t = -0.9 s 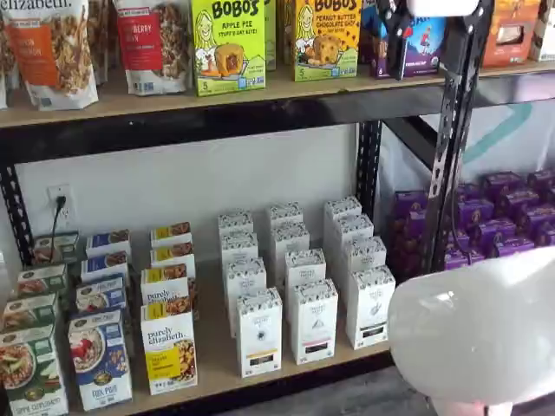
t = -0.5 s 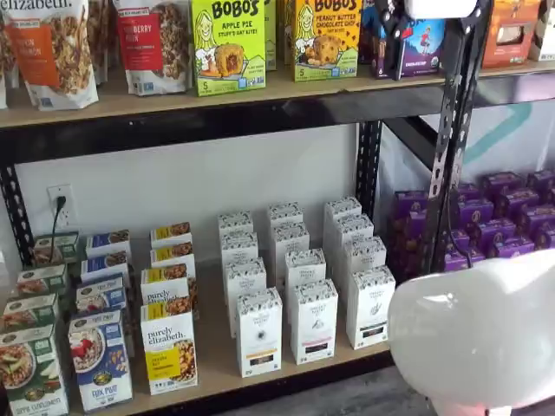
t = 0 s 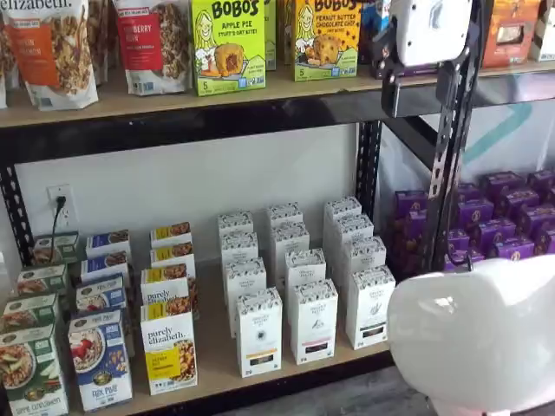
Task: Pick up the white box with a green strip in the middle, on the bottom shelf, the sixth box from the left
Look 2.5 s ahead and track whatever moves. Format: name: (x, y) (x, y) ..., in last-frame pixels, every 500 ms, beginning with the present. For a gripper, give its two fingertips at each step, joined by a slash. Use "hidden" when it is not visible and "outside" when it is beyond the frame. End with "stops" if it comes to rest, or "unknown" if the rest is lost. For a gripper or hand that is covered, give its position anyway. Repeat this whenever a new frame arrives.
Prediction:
black two-finger gripper: (390, 115)/(446, 106) (383, 162)/(436, 153) (376, 208)/(427, 199) (371, 241)/(418, 234) (367, 274)/(409, 269) (364, 294)/(404, 290)

